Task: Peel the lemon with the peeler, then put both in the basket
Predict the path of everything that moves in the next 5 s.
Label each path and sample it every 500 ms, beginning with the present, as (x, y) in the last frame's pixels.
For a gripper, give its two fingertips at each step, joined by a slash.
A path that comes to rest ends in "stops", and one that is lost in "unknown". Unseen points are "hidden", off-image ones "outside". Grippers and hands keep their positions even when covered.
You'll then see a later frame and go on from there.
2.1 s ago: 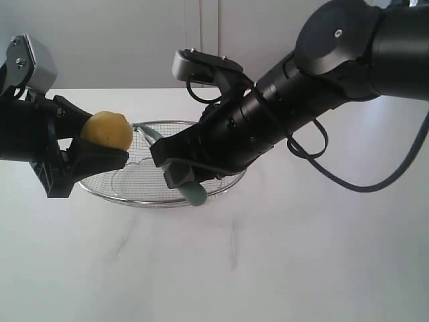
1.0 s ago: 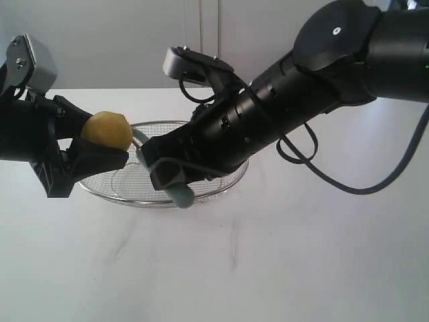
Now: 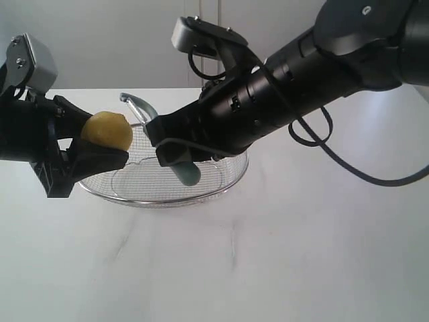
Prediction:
teal peeler: (161, 140) (186, 135) (262, 124) (298, 125) (288, 129) (273, 122) (257, 114) (231, 117) (217, 138) (205, 155) (203, 157)
robot's right gripper: (160, 159)/(178, 156) (185, 153)/(203, 150) (260, 140)/(277, 138) (295, 141)/(312, 138) (288, 150)/(305, 148) (270, 133)/(286, 131) (255, 122)/(269, 121) (227, 126)/(241, 125) (205, 142)/(219, 140) (201, 167)/(215, 165) (200, 168)/(213, 165)

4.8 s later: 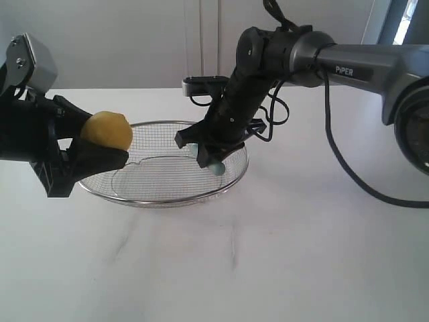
teal peeler: (203, 155) (204, 160) (204, 163) (204, 164) (165, 169) stops
robot's right gripper: (200, 163)/(213, 161) (201, 174)/(214, 171) (201, 174)/(214, 171) (201, 174)/(214, 172) (196, 175)/(219, 171) (196, 175)/(220, 171) (197, 167)/(216, 164) (206, 164)/(207, 164) (205, 151)/(206, 151) (220, 134)/(220, 134) (280, 118)/(280, 118)

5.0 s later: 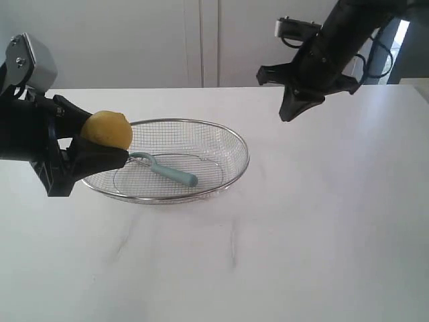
yellow lemon: (107, 134) (107, 134) (107, 134) (103, 130) (98, 104) (79, 96) (67, 109) (102, 122) (120, 141) (132, 155) (137, 162)
robot's left gripper: (110, 130)/(128, 158) (110, 130)/(128, 158) (110, 130)/(128, 158) (107, 128)/(127, 154) (96, 110)/(120, 126) (71, 103)/(98, 119) (54, 112)/(83, 135) (87, 118)/(114, 144) (105, 144)/(128, 167) (119, 156)/(143, 177) (126, 163)/(149, 183)
robot's right gripper: (280, 118)/(280, 118) (327, 113)/(327, 113) (326, 109)/(326, 109) (326, 108)/(326, 108) stops

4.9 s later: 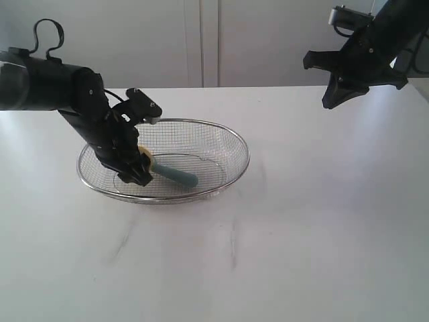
robot's left gripper: (125, 162)/(149, 182) (127, 162)/(150, 181) (126, 159)/(152, 181) (124, 137)/(151, 159) (121, 150)/(129, 157) (122, 152)/(123, 153) (76, 145)/(78, 146) (65, 146)/(67, 147) stops
robot's right gripper: (326, 106)/(326, 106) (326, 106)/(326, 106) (326, 106)/(326, 106) (326, 106)/(326, 106) (326, 106)/(326, 106) (326, 106)/(326, 106) (326, 106)/(326, 106) (326, 106)/(326, 106) (328, 112)/(329, 112) (353, 119)/(353, 119) (404, 122)/(404, 122)

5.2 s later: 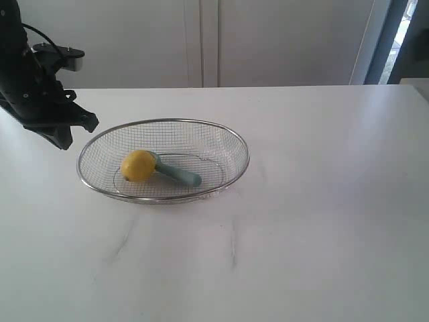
robot's left gripper: (66, 145)/(68, 146) (66, 145)/(68, 146) (66, 145)/(68, 145) (66, 144)/(69, 144) (67, 143)/(69, 143) (67, 143)/(69, 143) (67, 142)/(70, 142) (68, 141)/(70, 141) (73, 131)/(75, 132) (77, 121)/(80, 121) (78, 120)/(80, 121)

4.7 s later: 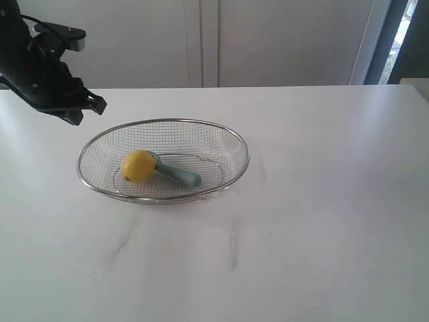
robot's left gripper: (78, 120)/(80, 121) (78, 120)/(80, 121) (78, 120)/(80, 121) (78, 120)/(80, 121) (77, 122)/(79, 122) (67, 134)/(69, 135) (41, 137)/(44, 137) outside outside outside outside

